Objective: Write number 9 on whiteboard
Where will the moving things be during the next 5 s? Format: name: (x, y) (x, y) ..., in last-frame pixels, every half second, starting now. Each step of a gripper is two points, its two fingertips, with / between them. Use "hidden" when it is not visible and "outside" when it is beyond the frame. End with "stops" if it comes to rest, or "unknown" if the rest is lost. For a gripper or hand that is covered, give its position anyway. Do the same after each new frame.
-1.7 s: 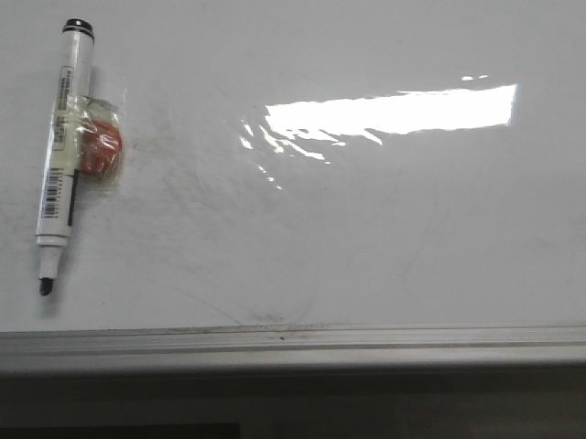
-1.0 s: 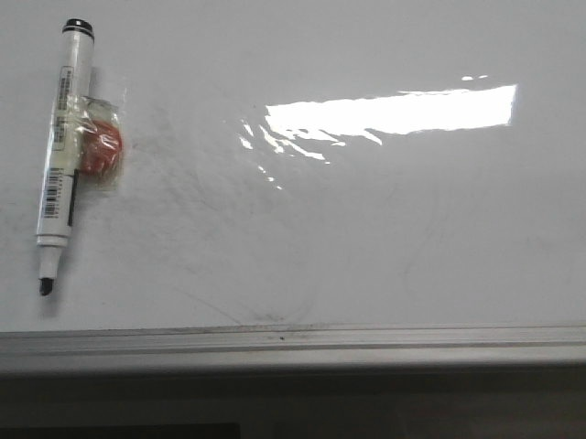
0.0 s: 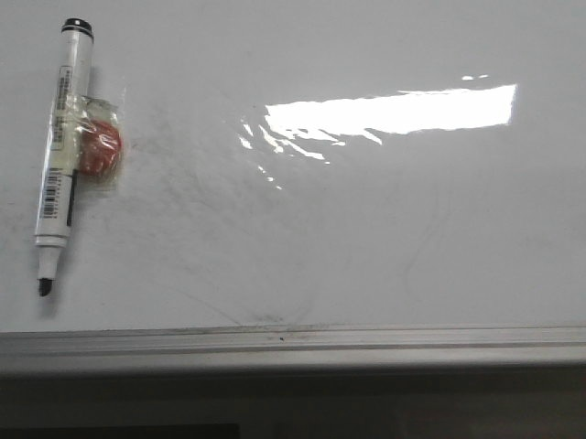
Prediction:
white marker with taped red magnet: (70, 152) (70, 152) (70, 152) (70, 152) (70, 152) (70, 152) (76, 150) (90, 153) (117, 136) (141, 110) (140, 100)
left gripper: outside outside outside outside outside (42, 203)/(38, 192) (65, 208)/(55, 198) (88, 218)/(70, 206) (107, 211)/(84, 190) (126, 197)/(99, 165) (121, 192)/(92, 158)
right gripper: outside outside outside outside outside outside outside outside outside (185, 10)/(243, 18) (129, 40)/(186, 49)

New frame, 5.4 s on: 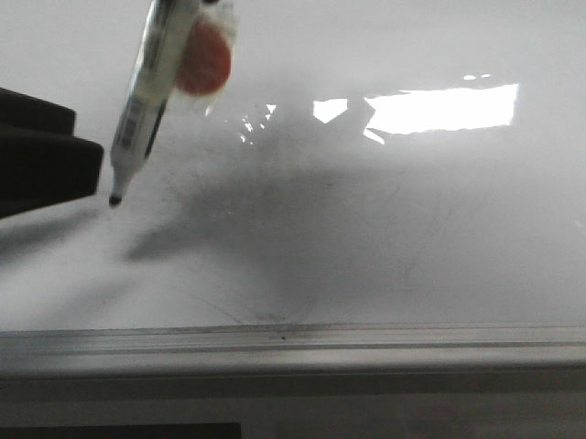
white marker with taped red magnet: (167, 53) (289, 1) (277, 2) (330, 73) (287, 108) (212, 79) (162, 74) (115, 92) (79, 138) stops
left gripper: (99, 169)/(72, 134) outside outside outside (84, 169)/(62, 126) (101, 166)/(77, 127) (130, 162)/(100, 128) (117, 168)/(89, 148) (88, 191)/(70, 191) (89, 192)/(70, 193) (95, 181)/(72, 191)
right gripper: (160, 0)/(210, 0) outside outside outside (284, 32)/(330, 43) outside outside (185, 0)/(238, 9) (190, 0)/(244, 8) (190, 0)/(243, 6) (188, 0)/(241, 4)

